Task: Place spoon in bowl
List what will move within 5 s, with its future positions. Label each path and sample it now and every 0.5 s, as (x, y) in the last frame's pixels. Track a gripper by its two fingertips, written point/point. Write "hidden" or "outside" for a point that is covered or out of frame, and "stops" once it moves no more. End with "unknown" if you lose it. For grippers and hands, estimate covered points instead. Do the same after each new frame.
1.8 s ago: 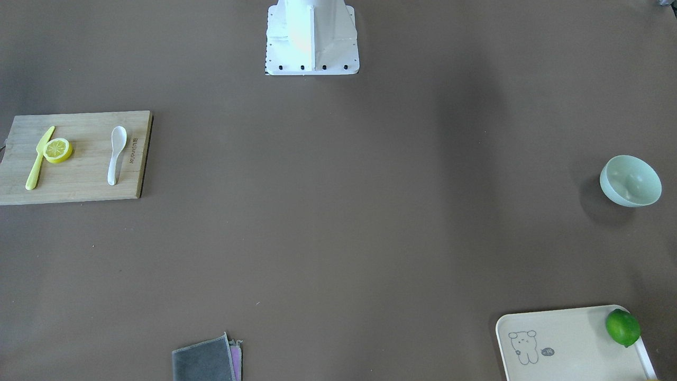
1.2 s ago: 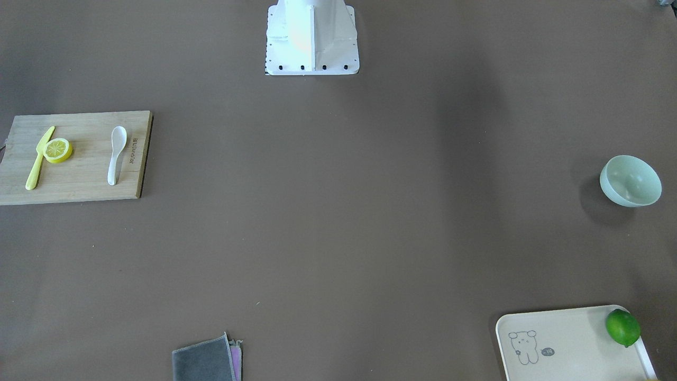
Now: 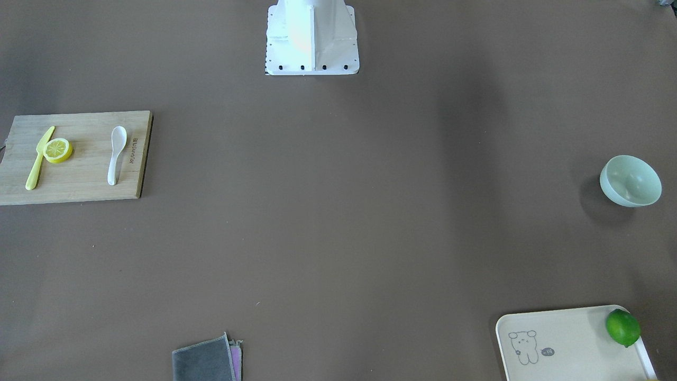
pale green bowl: (630, 181) (630, 181) (630, 181) (630, 181) (630, 181) (630, 181) (630, 181) (630, 181) (624, 181) (613, 182) (605, 182)
robot's left gripper: outside outside outside outside outside outside outside/(650, 173) (668, 181)/(636, 178) (656, 181)/(638, 179) (635, 178)/(634, 178) (618, 201)/(617, 200)

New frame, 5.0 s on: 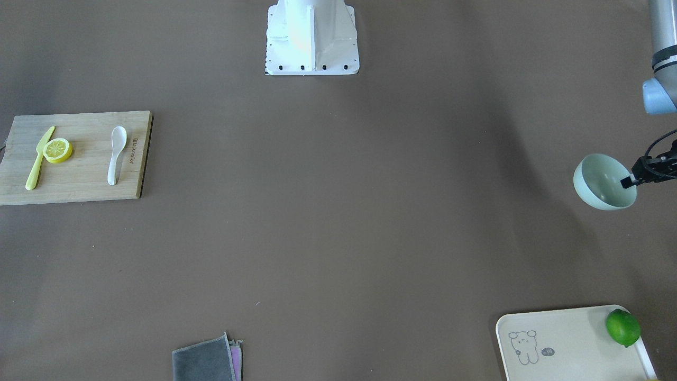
pale green bowl: (605, 182) (515, 187) (424, 191) (334, 196) stops
robot's left gripper: (616, 203)/(615, 203) (531, 229)/(530, 229) (420, 216)/(419, 216) (362, 194)/(360, 194) (358, 190)/(357, 190) (366, 185)/(347, 185) (394, 177)/(356, 175) (415, 184)/(376, 183) (417, 185)/(378, 183) (430, 189)/(390, 187) (441, 192)/(402, 188)
robot's right gripper: outside outside outside outside (51, 141)/(10, 139) (66, 139)/(25, 137) (94, 145)/(53, 145) (111, 157)/(71, 158) (124, 163)/(85, 165) (123, 167)/(92, 169) (119, 169)/(100, 170)

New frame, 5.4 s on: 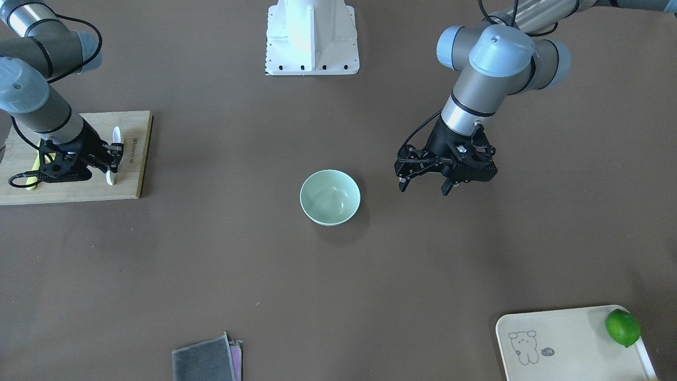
white spoon: (114, 155) (144, 159) (177, 164) (231, 177) (285, 189) (320, 199) (322, 204) (328, 208) (334, 212) stops
robot's left gripper: (442, 192)/(404, 188) (453, 198)/(414, 195) (514, 213)/(472, 210) (619, 214)/(574, 210) (641, 208)/(596, 205) stops
robot's right gripper: (120, 170)/(113, 171) (131, 166)/(124, 167) (178, 181)/(171, 183) (251, 200)/(244, 201) (310, 207)/(303, 209) (325, 212)/(318, 213) (327, 217)/(319, 218) (333, 220)/(326, 221) (346, 217)/(312, 222) (255, 211)/(210, 219) (84, 182)/(35, 194)

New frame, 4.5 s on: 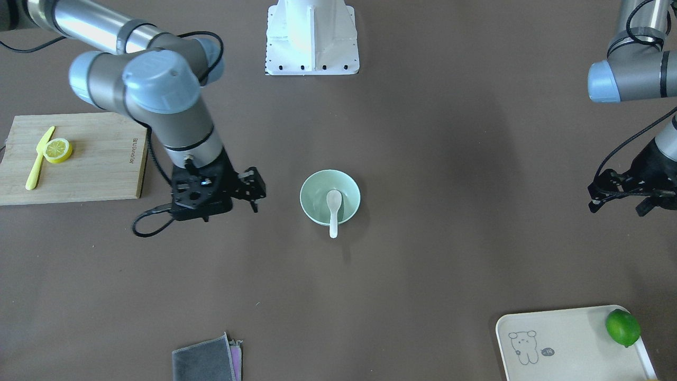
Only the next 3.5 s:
robot's left gripper: (637, 213)/(592, 209) (638, 212)/(593, 208) (640, 212)/(595, 208) outside/(650, 189) outside outside stops
robot's right gripper: (258, 211)/(214, 219) (87, 183)/(38, 194) outside outside outside outside stops

